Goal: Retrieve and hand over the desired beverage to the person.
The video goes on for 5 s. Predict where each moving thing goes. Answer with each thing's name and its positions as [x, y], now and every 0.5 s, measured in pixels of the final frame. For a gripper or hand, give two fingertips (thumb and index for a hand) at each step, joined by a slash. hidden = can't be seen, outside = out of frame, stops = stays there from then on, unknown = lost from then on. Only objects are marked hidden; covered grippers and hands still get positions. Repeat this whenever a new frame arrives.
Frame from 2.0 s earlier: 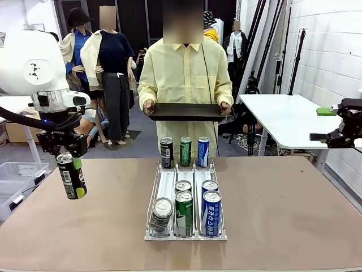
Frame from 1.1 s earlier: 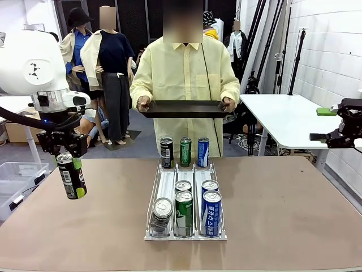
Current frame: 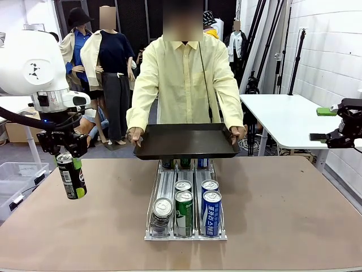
black soda can: [72, 176] [72, 176] [72, 176] [72, 176] [72, 169] [76, 141] [98, 113] [127, 102] [148, 107] [160, 116] [163, 126]
robot's left gripper: [77, 168]/[61, 165] [77, 168]/[61, 165] [77, 168]/[61, 165] [77, 168]/[61, 165] [77, 167]/[61, 165] [76, 132]/[59, 132] [103, 102]/[88, 102] [133, 91]/[118, 91] [156, 97]/[141, 95] [168, 110]/[153, 108] [171, 120]/[156, 117]

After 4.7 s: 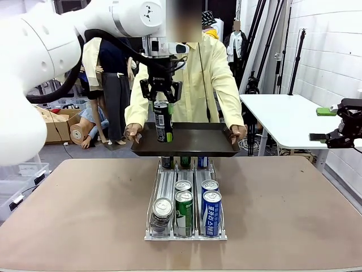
black soda can: [163, 121] [163, 129] [162, 132] stops
robot's left gripper: [170, 114]/[155, 112] [171, 123]/[156, 121] [167, 127]/[153, 124] [165, 127]/[151, 125] [166, 124]/[148, 121] [167, 121]/[146, 118] [166, 117]/[144, 114] [166, 118]/[144, 115] [166, 118]/[144, 115] [166, 118]/[144, 115] [164, 107]/[142, 109]

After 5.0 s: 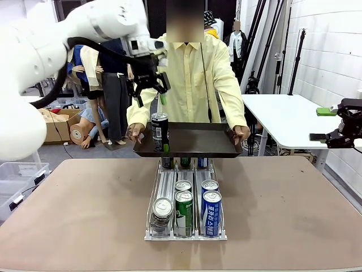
black soda can: [160, 133] [162, 131] [163, 124] [163, 113] [163, 101] [164, 101] [165, 106] [164, 109] stops
black serving tray: [188, 139] [189, 138] [189, 132] [188, 122] [187, 112] [186, 111] [186, 114] [184, 117] [182, 116] stops
hand on the left: [135, 135]/[139, 143] [136, 133]/[140, 141] [137, 128]/[142, 135] [140, 118]/[143, 125] [142, 108]/[143, 115] [144, 107]/[145, 114] [146, 112]/[147, 118] [145, 114]/[146, 120] [144, 114]/[145, 120] stops
hand on the right: [239, 134]/[236, 144] [240, 133]/[237, 142] [239, 128]/[236, 137] [234, 117]/[233, 126] [229, 106]/[229, 114] [226, 105]/[225, 113] [223, 110]/[223, 117] [220, 113]/[220, 119] [218, 112]/[219, 120] [221, 108]/[222, 123] [198, 115]/[193, 122]
robot's left gripper: [164, 107]/[142, 109] [152, 87]/[133, 97] [118, 116]/[106, 132] [81, 125]/[82, 145] [72, 112]/[78, 133] stops

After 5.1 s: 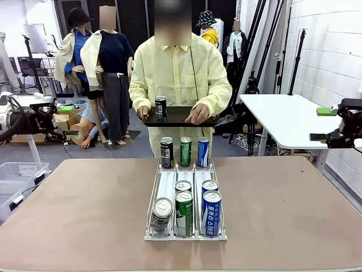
black soda can: [161, 109] [156, 109] [155, 108] [153, 109] [151, 108] [147, 108] [149, 108] [153, 104] [156, 100] [158, 97] [160, 98]
black serving tray: [180, 116] [175, 117] [174, 116] [172, 116] [170, 117] [166, 118] [169, 117] [172, 113] [174, 109] [177, 106] [178, 108]
green soda can: [186, 152] [186, 152] [186, 152] [186, 152] [186, 152] [186, 152] [186, 148] [192, 133] [196, 122] [198, 112] [195, 105]
hand on the left: [145, 114]/[143, 120] [141, 113]/[139, 118] [140, 112]/[138, 118] [138, 112]/[135, 117] [136, 112]/[133, 117] [134, 111]/[130, 116] [135, 111]/[132, 116] [138, 109]/[135, 114] [141, 105]/[138, 110] [143, 103]/[140, 108] [144, 104]/[141, 109]
hand on the right: [192, 117]/[186, 122] [214, 109]/[213, 116] [210, 148]/[211, 155] [202, 146]/[203, 155] [193, 144]/[192, 155] [191, 146]/[189, 156] [191, 143]/[189, 153] [198, 129]/[196, 138] [203, 118]/[200, 127] [205, 108]/[202, 117] [203, 100]/[199, 110]

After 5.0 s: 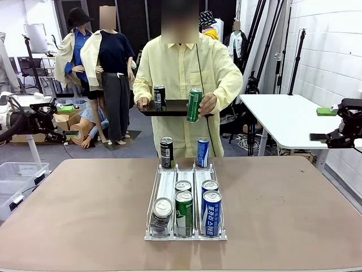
black soda can: [160, 98] [161, 100] [161, 100] [161, 99] [161, 99] [160, 100] [157, 99] [156, 98] [153, 97] [150, 99] [153, 100]
black serving tray: [178, 108] [180, 109] [180, 109] [180, 109] [180, 108] [179, 109] [177, 108] [175, 108] [173, 107] [170, 109] [173, 110]
green soda can: [195, 105] [199, 90] [208, 86] [209, 87] [210, 88] [212, 96] [214, 119] [209, 118] [192, 131] [183, 151] [183, 152]
hand on the left: [144, 104]/[141, 109] [145, 106]/[142, 111] [145, 106]/[142, 111] [146, 106]/[142, 111] [146, 106]/[143, 111] [145, 106]/[141, 111] [143, 105]/[139, 110] [141, 104]/[138, 109] [139, 103]/[136, 107] [137, 103]/[134, 108] [139, 104]/[136, 109]
hand on the right: [203, 100]/[199, 110] [208, 87]/[204, 95] [216, 82]/[213, 90] [217, 83]/[214, 91] [219, 84]/[215, 92] [219, 92]/[217, 100] [222, 114]/[219, 124] [217, 115]/[213, 123] [199, 128]/[195, 136] [190, 144]/[187, 155] [200, 131]/[198, 142]

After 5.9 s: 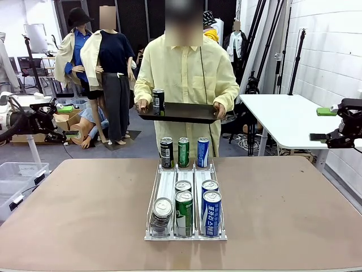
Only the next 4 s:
black soda can: [159, 103] [159, 103] [160, 103] [160, 103] [163, 103] [165, 103] stops
black serving tray: [179, 112] [180, 112] [180, 112] [180, 112] [183, 111] [185, 111] stops
hand on the right: [217, 108]/[218, 117] [216, 107]/[218, 116] [216, 106]/[218, 115] [216, 105]/[218, 114] [219, 105]/[221, 114] [223, 104]/[224, 113] stops
robot's right gripper: [311, 137]/[317, 113] [311, 137]/[317, 113] [311, 137]/[317, 113] [309, 137]/[316, 114] [288, 147]/[288, 127] [269, 157]/[262, 144] [248, 164]/[234, 160] [228, 173]/[212, 179] [212, 177]/[196, 189]

